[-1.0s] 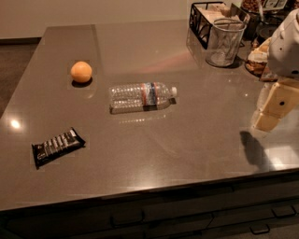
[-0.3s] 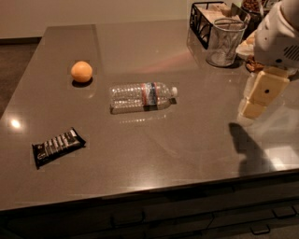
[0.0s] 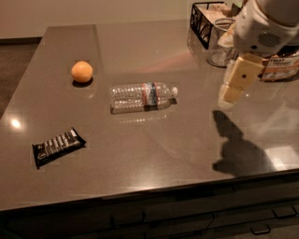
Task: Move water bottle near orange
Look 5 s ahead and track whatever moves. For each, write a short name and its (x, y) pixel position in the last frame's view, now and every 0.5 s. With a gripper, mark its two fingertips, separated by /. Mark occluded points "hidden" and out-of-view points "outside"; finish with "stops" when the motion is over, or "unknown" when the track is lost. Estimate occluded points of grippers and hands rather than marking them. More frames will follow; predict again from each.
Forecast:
clear plastic water bottle: (142, 95) (142, 95) (142, 95) (142, 95) (142, 95) (142, 95) (142, 95) (135, 89) (128, 83) (124, 81) (123, 80)
robot gripper: (225, 106)/(223, 91) (195, 90)/(193, 76) (178, 91)/(176, 77) (167, 101)/(166, 84) (160, 104)/(158, 87) (153, 105)/(152, 88) (147, 105)/(146, 89) (139, 98)/(139, 84) (132, 91)/(132, 78) (127, 89)/(127, 76) (126, 88)/(127, 75)

